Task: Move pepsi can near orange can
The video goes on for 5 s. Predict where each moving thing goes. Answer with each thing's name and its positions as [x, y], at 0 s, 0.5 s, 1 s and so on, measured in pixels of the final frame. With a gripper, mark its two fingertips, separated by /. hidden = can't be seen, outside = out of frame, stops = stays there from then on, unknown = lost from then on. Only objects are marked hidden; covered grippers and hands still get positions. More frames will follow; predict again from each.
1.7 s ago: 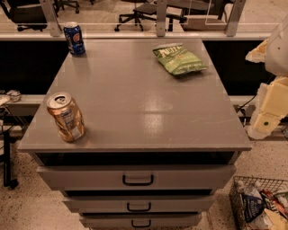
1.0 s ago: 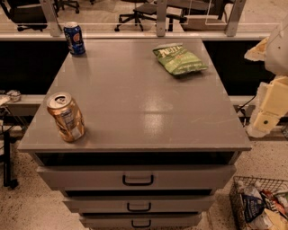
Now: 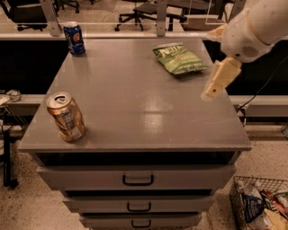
robot gripper: [205, 97]/[207, 36] [193, 90]/[198, 31] [171, 80]/[182, 26] [144, 69]/[160, 23] [116, 60]/[134, 22] [109, 59]/[127, 24] [102, 58]/[121, 25] [92, 56]/[113, 27] [76, 52]/[100, 26] [64, 51]/[88, 25] [55, 51]/[78, 24]

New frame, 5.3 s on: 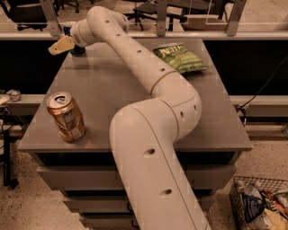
blue pepsi can: [75, 39] [72, 39] [75, 35] [82, 30] [88, 26] [95, 24] [102, 22] [108, 20] [110, 22] [108, 28] [103, 44]
robot gripper: [50, 52]/[72, 24] [57, 46]/[73, 30] [64, 40]/[78, 28] [71, 34]/[85, 23] [78, 30]/[92, 20] [85, 28]/[99, 17] [91, 26]/[106, 15] [96, 24]/[111, 12] [96, 26]/[112, 14] [94, 34]/[110, 20] [90, 50]/[105, 35]

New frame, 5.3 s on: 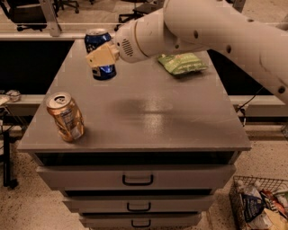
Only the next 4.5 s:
blue pepsi can: [100, 54] [102, 65] [103, 76] [103, 86] [100, 95] [97, 103] [94, 106] stops
robot gripper: [88, 61]/[102, 45] [90, 73]/[103, 55] [92, 85]/[105, 65] [93, 96]/[105, 74] [92, 106]/[103, 82] [89, 115]/[99, 88] [86, 119]/[95, 92] [87, 126]/[94, 88] [98, 117]/[107, 71] [114, 100]/[127, 47]

